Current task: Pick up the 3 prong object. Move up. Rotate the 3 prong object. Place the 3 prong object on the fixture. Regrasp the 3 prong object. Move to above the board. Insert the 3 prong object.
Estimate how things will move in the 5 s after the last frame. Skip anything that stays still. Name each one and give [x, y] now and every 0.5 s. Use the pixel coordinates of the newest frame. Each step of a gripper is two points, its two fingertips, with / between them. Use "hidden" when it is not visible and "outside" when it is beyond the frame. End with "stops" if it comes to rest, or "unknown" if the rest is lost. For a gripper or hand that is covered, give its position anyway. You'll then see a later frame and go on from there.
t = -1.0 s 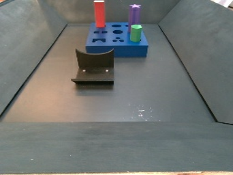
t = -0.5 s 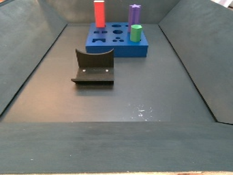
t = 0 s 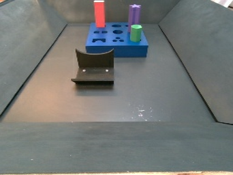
red three-prong object: hidden hidden hidden hidden hidden hidden hidden [117, 1] [117, 4] [117, 11] [117, 20]
gripper: outside outside outside outside outside outside outside outside outside [114, 5]/[119, 8] [115, 18]/[120, 21]

